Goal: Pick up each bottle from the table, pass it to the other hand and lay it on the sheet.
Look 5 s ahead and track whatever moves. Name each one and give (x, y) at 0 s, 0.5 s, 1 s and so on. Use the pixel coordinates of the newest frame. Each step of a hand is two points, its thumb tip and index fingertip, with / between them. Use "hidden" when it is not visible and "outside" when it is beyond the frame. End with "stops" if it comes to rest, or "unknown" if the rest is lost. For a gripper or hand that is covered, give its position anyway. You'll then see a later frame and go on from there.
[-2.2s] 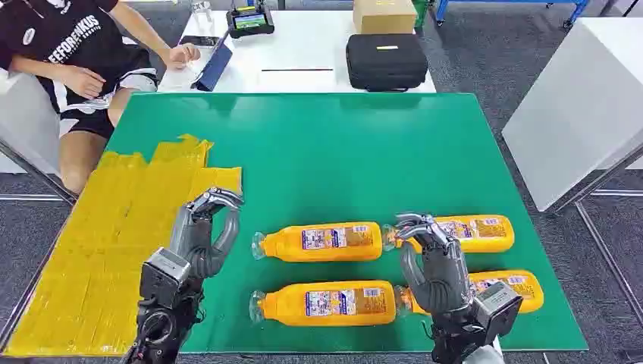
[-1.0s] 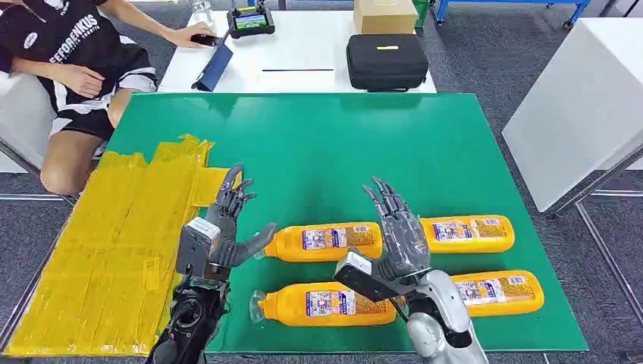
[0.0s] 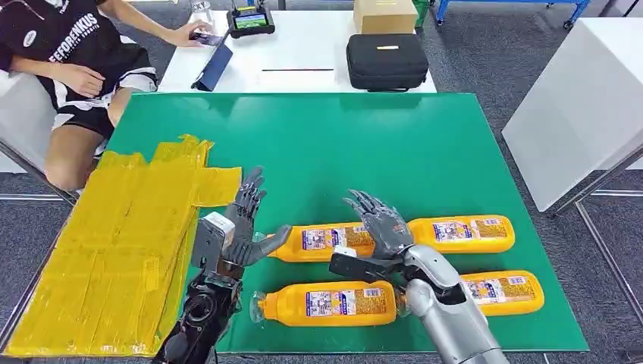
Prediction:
orange juice bottle: (318, 242) (318, 242) (314, 235) (313, 224) (325, 203) (337, 182) (330, 173) (294, 181) (267, 195) stops
left robot hand: (289, 227)/(260, 168) (294, 231)/(267, 174) (297, 231)/(269, 173) (298, 230)/(271, 172) (295, 229)/(269, 172) (293, 227)/(267, 172) (292, 222)/(267, 169) (292, 211)/(271, 162) (288, 205)/(272, 157) (284, 201)/(269, 162) (281, 199)/(267, 163)
right robot hand: (337, 250)/(344, 198) (333, 251)/(336, 207) (332, 249)/(336, 209) (333, 245)/(338, 209) (342, 234)/(352, 196) (351, 222)/(365, 183) (344, 219)/(360, 177) (314, 229)/(330, 181) (294, 241)/(305, 189) (292, 240)/(302, 191) (290, 240)/(299, 189)
human hand on the left: (98, 73)/(106, 78) (76, 92)/(80, 109) (86, 92)/(93, 105) (94, 90)/(103, 100) (94, 81)/(102, 93) (94, 72)/(101, 85) (99, 65)/(106, 78) (110, 61)/(118, 72) (116, 56)/(124, 66) (107, 58)/(115, 67) (108, 58)/(116, 65)
human hand on the right: (201, 45)/(212, 30) (68, 97)/(62, 109) (81, 98)/(73, 109) (91, 96)/(81, 106) (86, 83)/(74, 92) (81, 70)/(67, 79) (84, 63)/(69, 71) (97, 63)/(85, 71) (107, 60)/(101, 72) (100, 71)/(103, 89) (100, 74)/(104, 95)

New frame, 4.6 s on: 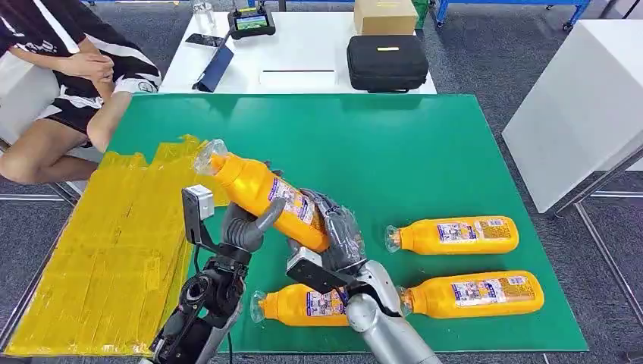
orange juice bottle: (264, 196) (263, 195) (234, 173) (202, 153) (186, 170) (176, 195) (170, 176) (166, 161) (164, 153) (161, 147) (162, 146)
orange juice bottle: (323, 304) (323, 304) (323, 304) (323, 304) (323, 304) (323, 304) (323, 304) (323, 304) (315, 298) (298, 288) (312, 254)
left robot hand: (282, 200)/(268, 163) (281, 198)/(267, 163) (251, 187)/(242, 140) (219, 175)/(217, 120) (208, 185)/(213, 143) (203, 204)/(202, 172) (204, 198)/(199, 161) (212, 191)/(198, 152) (223, 183)/(199, 137) (234, 178)/(194, 119) (216, 174)/(170, 118)
right robot hand: (291, 240)/(301, 191) (290, 239)/(299, 189) (313, 237)/(337, 177) (336, 235)/(373, 167) (327, 246)/(347, 175) (321, 290)/(309, 225) (325, 311)/(313, 253) (329, 323)/(324, 269) (327, 318)/(331, 269) (309, 311)/(313, 265) (323, 284)/(337, 241)
human hand on the left: (106, 58)/(114, 67) (109, 57)/(117, 65) (109, 67)/(118, 74) (107, 79)/(116, 86) (96, 77)/(103, 87) (102, 76)/(111, 84) (82, 80)/(90, 93) (78, 82)/(87, 96) (105, 79)/(114, 93) (115, 77)/(122, 95) (112, 75)/(119, 90)
human hand on the right: (98, 73)/(103, 94) (101, 74)/(104, 95) (105, 79)/(104, 95) (104, 90)/(101, 103) (79, 116)/(85, 135) (98, 92)/(96, 107) (83, 88)/(82, 103) (83, 88)/(82, 101) (103, 91)/(99, 104) stops

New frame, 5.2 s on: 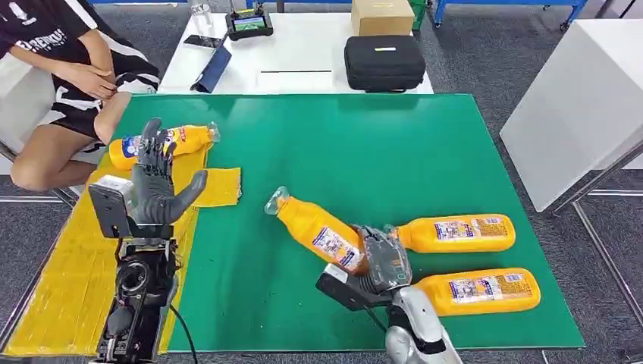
orange juice bottle: (163, 146) (163, 146) (162, 134) (171, 111) (189, 94) (207, 77) stops
orange juice bottle: (321, 234) (350, 195) (346, 186) (325, 192) (299, 203) (274, 213) (272, 213) (266, 213) (221, 191) (162, 180) (173, 188)
left robot hand: (204, 172)/(157, 120) (227, 193)/(205, 141) (251, 207)/(239, 151) (269, 219)/(264, 156) (276, 226)/(276, 159) (282, 233)/(288, 163) (284, 227)/(295, 176) (282, 221)/(283, 186) (247, 192)/(227, 159) (192, 193)/(178, 145) (204, 199)/(194, 156)
right robot hand: (334, 269)/(353, 227) (347, 238)/(380, 201) (342, 230)/(378, 193) (326, 236)/(359, 196) (308, 247)/(333, 202) (290, 257)/(308, 207) (287, 258)/(305, 209) (284, 260)/(304, 211) (304, 268)/(333, 202) (318, 263)/(349, 196) (317, 262)/(348, 193)
human hand on the left: (111, 73)/(117, 87) (79, 91)/(92, 98) (81, 91)/(92, 97) (86, 87)/(97, 92) (87, 86)/(98, 91) (87, 86)/(98, 91) (83, 87)/(93, 92) (79, 82)/(89, 88) (94, 74)/(104, 86) (109, 68)/(119, 87) (109, 69)/(119, 87)
human hand on the right: (103, 88)/(101, 102) (63, 68)/(70, 77) (89, 95)/(110, 110) (129, 108)/(153, 115) (163, 103)/(185, 99) (190, 97)/(210, 85) (120, 95)/(132, 100) (87, 112)/(100, 120) (79, 143)/(87, 160) (94, 139)/(101, 153) (95, 136)/(102, 150)

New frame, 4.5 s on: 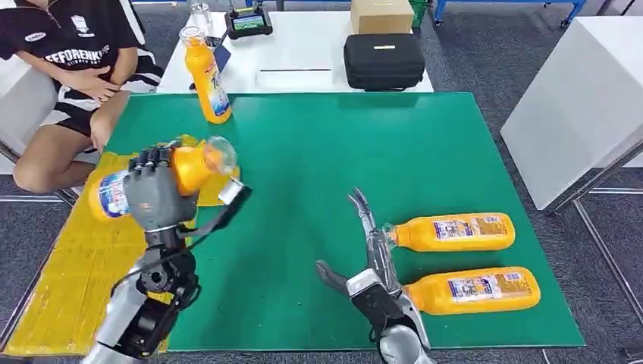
orange juice bottle: (161, 179) (173, 187) (184, 195) (196, 203) (208, 176) (207, 179) (272, 162) (310, 141) (257, 164) (222, 129) (186, 94)
orange juice bottle: (451, 233) (452, 233) (453, 233) (453, 233) (453, 233) (453, 233) (453, 233) (453, 233) (453, 233) (448, 226) (442, 219)
left robot hand: (191, 193)/(177, 144) (203, 199)/(193, 155) (215, 205)/(210, 167) (226, 209)/(223, 172) (234, 199)/(235, 176) (238, 193)/(215, 142) (226, 200)/(206, 144) (224, 202)/(205, 144) (229, 203)/(209, 147) stops
right robot hand: (318, 263)/(350, 196) (317, 262)/(348, 194) (316, 261)/(346, 191) (315, 259)/(344, 188) (312, 263)/(343, 191) (351, 248)/(367, 183) (427, 256)/(447, 192) (466, 248)/(479, 200) (472, 244)/(480, 196) (461, 242)/(470, 199) (451, 239)/(460, 201)
human hand on the left: (109, 68)/(119, 87) (109, 69)/(119, 87) (109, 70)/(119, 86) (111, 71)/(121, 86) (97, 68)/(96, 77) (68, 68)/(76, 76) (68, 67)/(77, 74) (76, 90)/(81, 97) (77, 90)/(82, 96) (75, 86)/(81, 93) (73, 83)/(79, 90)
human hand on the right: (93, 139)/(100, 153) (95, 136)/(102, 150) (96, 134)/(103, 147) (97, 131)/(103, 145) (83, 115)/(87, 131) (125, 147)/(146, 161) (167, 142)/(197, 127) (262, 154)/(288, 128) (221, 150)/(258, 141) (176, 119)/(210, 116) (131, 89)/(162, 90)

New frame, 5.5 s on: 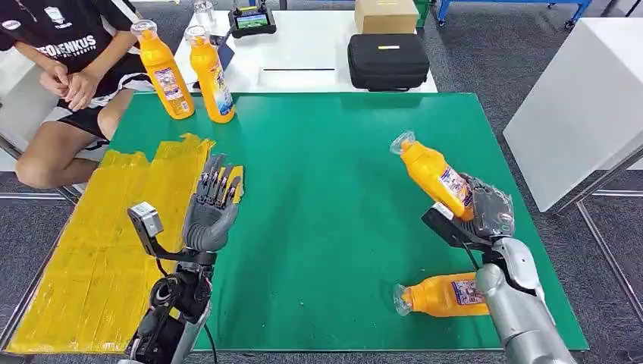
orange juice bottle: (441, 180) (421, 172) (358, 182) (293, 200) (266, 209) (261, 207) (252, 203) (232, 199) (176, 206) (173, 216) (174, 209)
left robot hand: (235, 205)/(215, 156) (259, 215)/(242, 161) (280, 222)/(267, 163) (283, 220)/(271, 159) (284, 218)/(278, 165) (282, 213)/(271, 170) (278, 205)/(255, 172) (263, 200)/(235, 171) (214, 207)/(210, 169) (210, 222)/(207, 189) (217, 212)/(195, 171)
right robot hand: (443, 209)/(461, 175) (415, 204)/(442, 172) (354, 214)/(381, 181) (299, 237)/(317, 196) (276, 248)/(291, 205) (289, 244)/(313, 193) (311, 235)/(348, 170) (337, 226)/(388, 150) (370, 223)/(432, 149) (364, 226)/(415, 151) (357, 238)/(389, 164)
human hand on the left: (66, 79)/(69, 88) (92, 93)/(94, 104) (101, 86)/(101, 99) (99, 77)/(103, 86) (101, 70)/(107, 79) (102, 71)/(109, 81) (102, 76)/(109, 88) (101, 81)/(109, 94) (100, 82)/(107, 96) (99, 86)/(106, 98) (83, 88)/(88, 99)
human hand on the right: (68, 92)/(70, 107) (93, 123)/(100, 141) (94, 122)/(100, 138) (89, 112)/(90, 126) (76, 116)/(79, 129) (77, 114)/(81, 127) (92, 102)/(92, 114) (103, 92)/(100, 104) (103, 92)/(99, 105) (99, 95)/(95, 107) (77, 115)/(77, 128)

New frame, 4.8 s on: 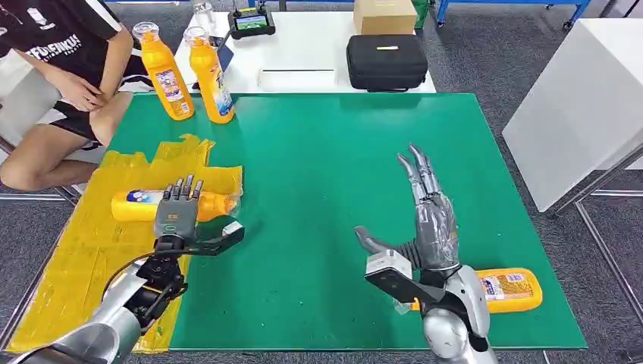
orange juice bottle: (175, 205) (174, 214) (175, 203) (138, 176) (100, 149) (106, 106) (133, 63) stops
orange juice bottle: (470, 294) (470, 294) (470, 294) (470, 294) (470, 294) (470, 294) (469, 296) (466, 296) (462, 285) (446, 263) (432, 247)
left robot hand: (209, 216)/(200, 181) (228, 205)/(187, 156) (214, 197)/(174, 144) (218, 197)/(180, 143) (222, 198)/(186, 142) (227, 198)/(192, 142) (232, 197)/(198, 142) (234, 197)/(200, 142) (234, 197)/(201, 142) (237, 198)/(205, 143) (240, 199)/(210, 144)
right robot hand: (357, 229)/(399, 155) (357, 251)/(375, 179) (386, 272)/(390, 200) (432, 280)/(435, 219) (479, 287)/(481, 237) (493, 296)/(495, 252) (486, 305)/(487, 263) (482, 307)/(483, 263) (478, 297)/(481, 253) (462, 282)/(469, 241) (446, 271)/(458, 234)
human hand on the left: (99, 92)/(104, 103) (58, 83)/(64, 92) (58, 92)/(63, 102) (60, 90)/(65, 98) (61, 87)/(67, 95) (63, 87)/(70, 94) (64, 88)/(70, 95) (60, 93)/(66, 100) (80, 94)/(87, 101) (80, 78)/(91, 85) (78, 66)/(91, 74)
human hand on the right: (93, 99)/(87, 110) (51, 139)/(62, 156) (98, 196)/(115, 208) (100, 166)/(116, 177) (101, 137)/(117, 145) (106, 92)/(121, 95) (112, 54)/(126, 49) (112, 83)/(120, 79) (95, 124)/(99, 140) (83, 99)/(78, 102) (70, 77)/(57, 70)

